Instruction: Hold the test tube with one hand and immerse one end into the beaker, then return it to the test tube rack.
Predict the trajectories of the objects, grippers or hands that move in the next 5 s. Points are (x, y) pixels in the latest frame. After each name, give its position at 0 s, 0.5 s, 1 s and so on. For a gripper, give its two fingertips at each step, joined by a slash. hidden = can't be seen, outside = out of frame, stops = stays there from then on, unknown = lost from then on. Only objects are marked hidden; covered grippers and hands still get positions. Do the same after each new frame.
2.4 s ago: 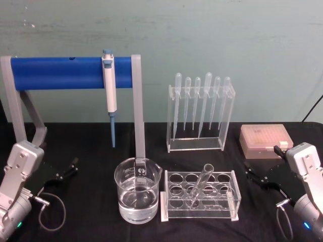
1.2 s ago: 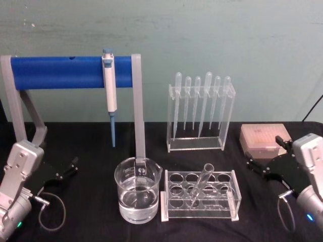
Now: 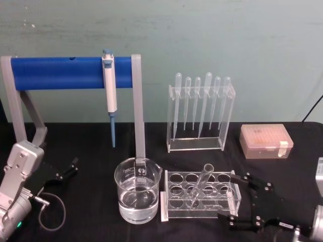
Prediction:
clear glass test tube: (200, 184) (200, 184) (200, 184) (200, 184) (200, 184) (201, 184) (201, 185) (203, 171) (199, 147) (178, 125) (148, 126)
robot's right gripper: (218, 212)/(230, 178) (201, 195)/(214, 165) (193, 195)/(207, 166) (189, 194)/(203, 166) (188, 192)/(202, 164) (191, 186)/(199, 169) (195, 181)/(198, 174) (195, 173)/(199, 166) (192, 141)/(196, 135) (168, 119)/(171, 112) (139, 122)/(142, 114)

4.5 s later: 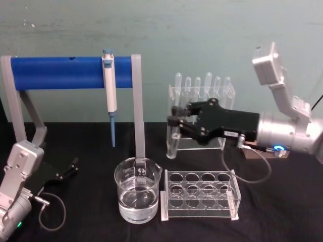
clear glass test tube: (178, 125) (148, 126) (143, 149) (142, 163) (141, 170) stops
robot's right gripper: (168, 119)/(171, 112) (139, 122)/(142, 114) (134, 146)/(136, 138) (133, 161)/(135, 154) (133, 170)/(135, 162) stops

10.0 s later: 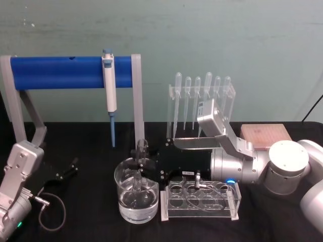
clear glass test tube: (139, 166) (138, 153) (144, 142) (152, 133) (192, 153) (201, 161) (203, 165) (204, 164) (202, 165) (201, 169) (201, 173)
robot's right gripper: (130, 163)/(133, 155) (129, 151)/(131, 142) (131, 137)/(133, 129) (145, 130)/(147, 121) (185, 153)/(188, 144) (193, 162)/(196, 153) (195, 164)/(198, 156) (195, 162)/(198, 154) (193, 163)/(197, 155) (193, 167)/(196, 159) (193, 172)/(196, 164)

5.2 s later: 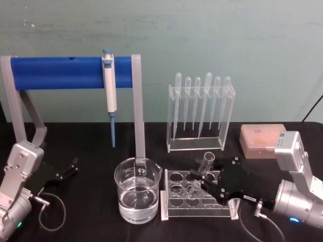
clear glass test tube: (201, 175) (201, 180) (201, 179) (201, 179) (201, 179) (200, 181) stops
robot's right gripper: (193, 173)/(197, 166) (193, 178)/(197, 170) (193, 178)/(197, 171) (192, 175)/(196, 168) (193, 177)/(197, 170) (190, 180)/(197, 167) (186, 181)/(201, 154) (192, 161)/(212, 128) (231, 141)/(262, 124) (233, 148)/(264, 136) (234, 148)/(264, 136)

